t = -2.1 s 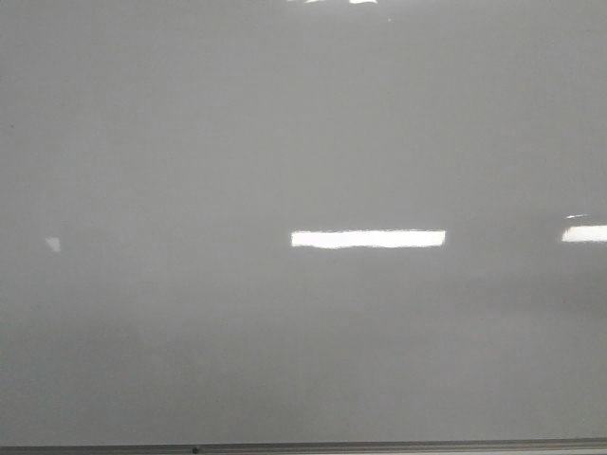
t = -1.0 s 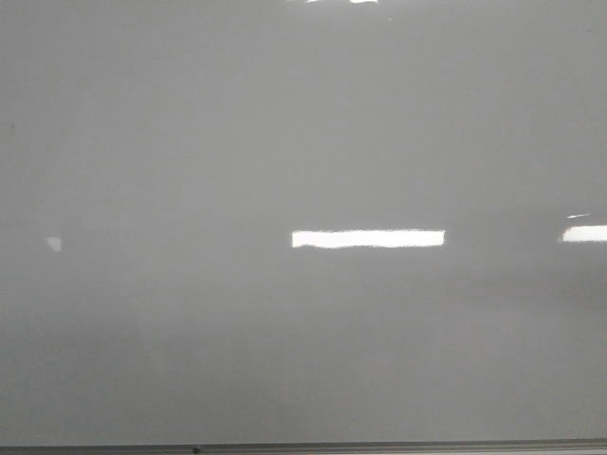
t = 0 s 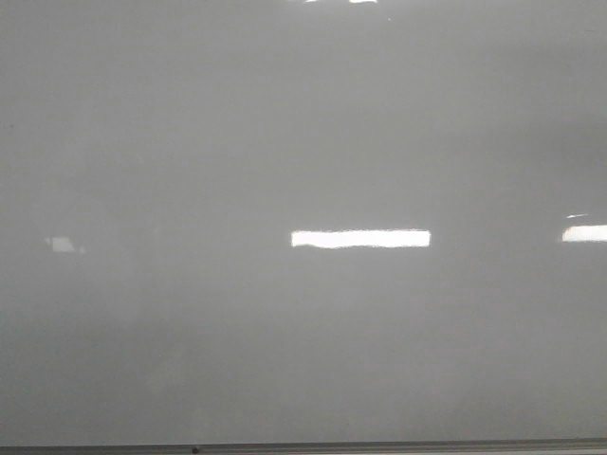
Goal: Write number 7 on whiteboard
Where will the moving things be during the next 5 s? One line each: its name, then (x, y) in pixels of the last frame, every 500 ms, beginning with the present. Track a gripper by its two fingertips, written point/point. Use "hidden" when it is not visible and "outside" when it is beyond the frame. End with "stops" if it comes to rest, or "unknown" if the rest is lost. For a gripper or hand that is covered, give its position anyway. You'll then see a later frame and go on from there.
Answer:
whiteboard marker with red attachment: hidden hidden hidden hidden hidden hidden hidden hidden (144, 42) (235, 109) (241, 112)
left gripper: outside outside outside outside outside outside outside outside (123, 138)/(106, 116) (175, 229)/(154, 197) (180, 232)/(159, 200)

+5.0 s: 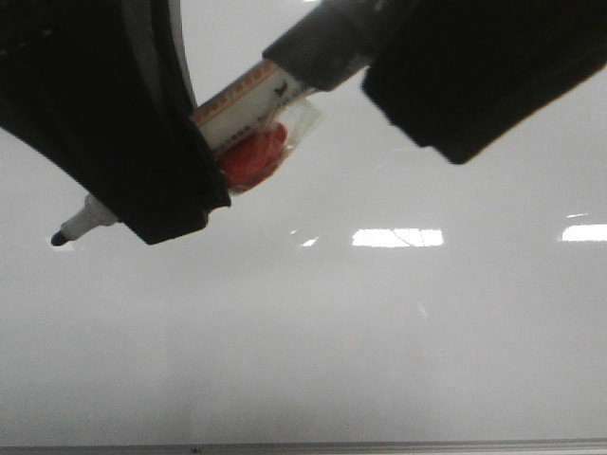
whiteboard marker with red attachment: (241, 112) (241, 112) (318, 87) (450, 42) (467, 36) (385, 44) (390, 61) (418, 116) (439, 106) (490, 67) (507, 53)
left gripper: (180, 232)/(159, 200) (180, 232)/(159, 200) outside outside outside outside outside outside outside (286, 146)/(236, 128) (460, 197)/(404, 178)
right gripper: (417, 133)/(398, 95) (304, 112)/(290, 83) (380, 80)/(366, 58) (510, 32)/(497, 19) (507, 33)/(497, 18) (406, 43)/(397, 25) (406, 62)/(397, 41) (439, 111)/(428, 91) (489, 97)/(463, 69) (588, 41)/(558, 12) (605, 21)/(589, 0)

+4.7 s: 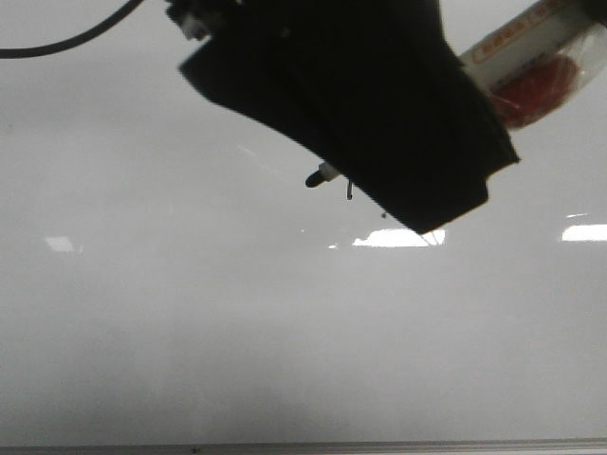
whiteboard marker with red attachment: (505, 54) (509, 52) (275, 29) hidden hidden hidden hidden hidden hidden hidden hidden
left gripper: (455, 214)/(394, 185) (463, 185)/(412, 173) (248, 113)/(209, 108) outside outside outside outside outside outside outside outside

